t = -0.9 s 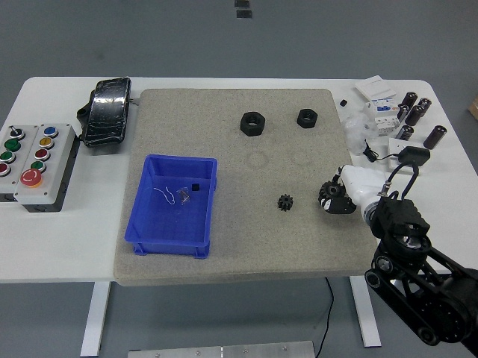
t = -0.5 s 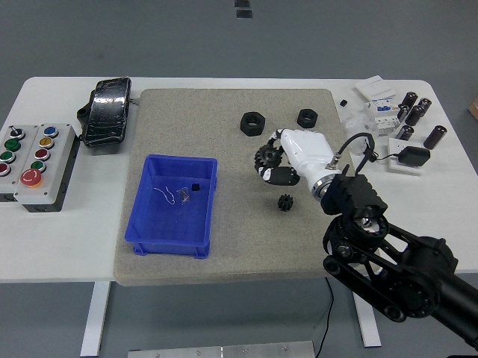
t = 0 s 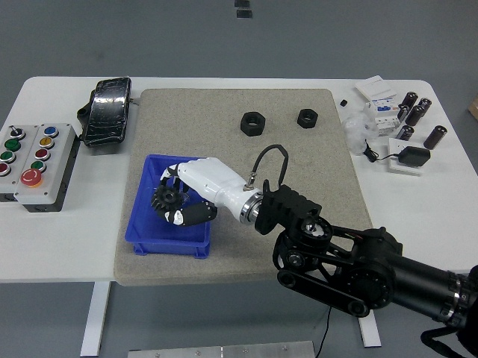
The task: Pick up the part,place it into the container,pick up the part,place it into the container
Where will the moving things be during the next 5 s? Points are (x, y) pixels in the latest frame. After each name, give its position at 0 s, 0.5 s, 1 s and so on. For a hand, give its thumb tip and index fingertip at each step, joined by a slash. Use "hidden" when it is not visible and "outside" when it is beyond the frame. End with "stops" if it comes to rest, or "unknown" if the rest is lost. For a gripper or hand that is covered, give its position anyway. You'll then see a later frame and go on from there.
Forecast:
large black gear: (167, 200) (171, 204) (175, 214) (175, 218) stops
white five-fingered robot hand: (165, 215)/(162, 184) (169, 222)/(165, 189) (177, 222)/(174, 192) (198, 193)/(201, 154) (243, 197)/(248, 160) (276, 208)/(277, 186) (284, 205)/(282, 195) (284, 199)/(280, 188) (283, 204)/(281, 179) (282, 219)/(288, 184) (286, 216)/(287, 192)

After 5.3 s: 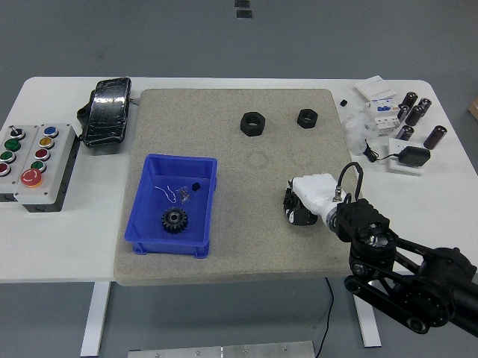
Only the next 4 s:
small black gear: (291, 203) (274, 194) (222, 185) (178, 202) (189, 229) (194, 237) stops
white five-fingered robot hand: (288, 213)/(286, 197) (273, 205)/(271, 188) (220, 197)/(217, 177) (175, 216)/(169, 192) (171, 209)/(167, 179) (216, 161)/(217, 138) (312, 145)/(311, 124) (361, 147)/(350, 121) (381, 145)/(366, 117)

